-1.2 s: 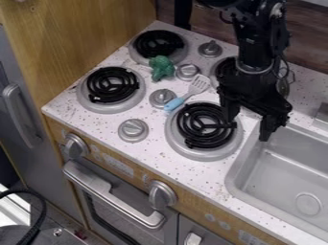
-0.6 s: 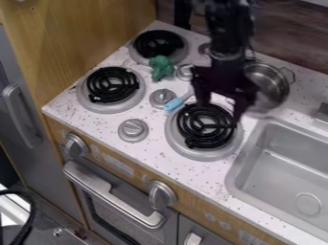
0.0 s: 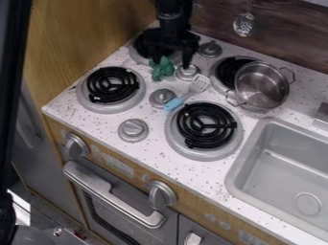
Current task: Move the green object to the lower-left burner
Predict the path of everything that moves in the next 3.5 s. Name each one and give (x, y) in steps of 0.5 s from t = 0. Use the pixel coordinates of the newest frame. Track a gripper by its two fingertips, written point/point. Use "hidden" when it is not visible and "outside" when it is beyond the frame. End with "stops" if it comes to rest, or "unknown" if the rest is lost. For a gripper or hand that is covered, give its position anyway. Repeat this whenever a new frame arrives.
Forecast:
green toy broccoli: (162, 68) (161, 67) (160, 67) (161, 64) (162, 62) (160, 64) (139, 64) (104, 67)
black robot gripper: (156, 63)/(185, 70) (144, 64)/(172, 69) (144, 75)/(171, 80) (146, 74)/(172, 80) (150, 76)/(170, 81) (151, 80)/(165, 83) (131, 81)/(145, 85) (97, 86)/(112, 88)

